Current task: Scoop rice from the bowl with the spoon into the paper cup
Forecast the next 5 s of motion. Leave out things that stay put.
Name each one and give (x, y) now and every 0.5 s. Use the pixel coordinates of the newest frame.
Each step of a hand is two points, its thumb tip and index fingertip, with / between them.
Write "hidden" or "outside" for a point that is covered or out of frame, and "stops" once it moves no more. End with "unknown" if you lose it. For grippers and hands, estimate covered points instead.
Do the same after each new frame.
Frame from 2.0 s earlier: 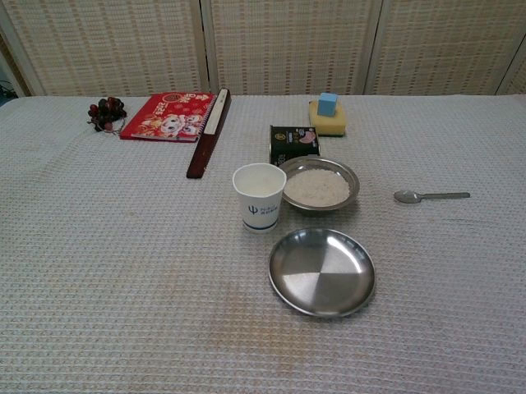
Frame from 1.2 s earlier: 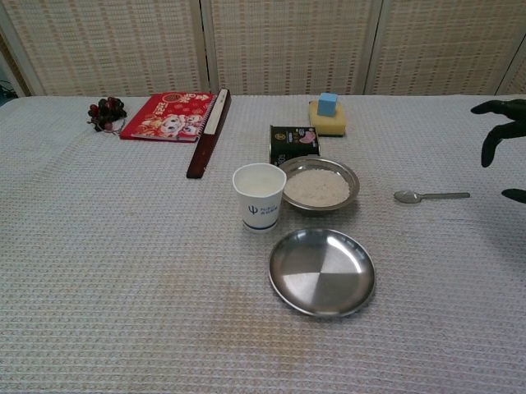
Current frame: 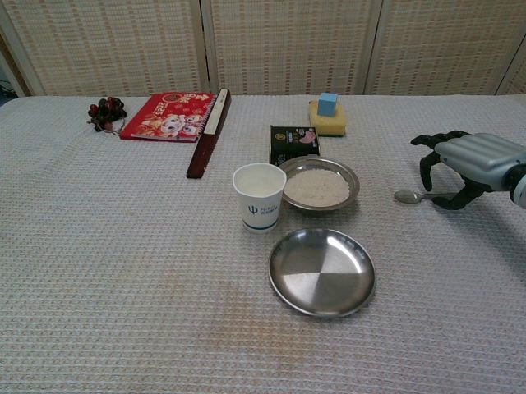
metal spoon: (431, 196) (432, 197) (434, 194) (436, 193) (437, 193) (436, 190) (433, 173) (399, 140) (348, 136) (328, 158) (333, 171)
right robot hand: (432, 199)/(428, 190) (432, 203)/(430, 195) (433, 199)/(433, 191) (435, 198)/(435, 191) (437, 198)/(437, 191) (437, 196)/(437, 187) (434, 179)/(433, 169) (401, 144)/(399, 135) (354, 136)/(348, 129) (332, 156)/(324, 150) (335, 173)/(329, 166)

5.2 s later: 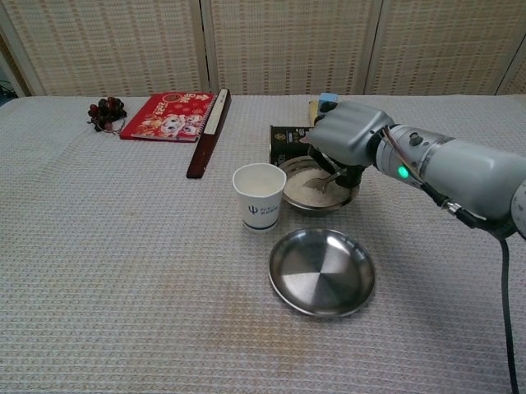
metal spoon: (334, 176) (350, 172) (334, 155) (293, 144) (281, 148) (279, 155) (279, 151) (290, 139) (325, 194) (328, 249) (321, 267)
right robot hand: (337, 181)/(331, 172) (351, 176)/(348, 168) (335, 160)/(333, 152) (294, 149)/(293, 141) (285, 152)/(280, 144) (285, 158)/(275, 150) (287, 155)/(274, 147) (297, 142)/(290, 132) (329, 199)/(325, 188) (336, 253)/(330, 236) (346, 250)/(329, 217)

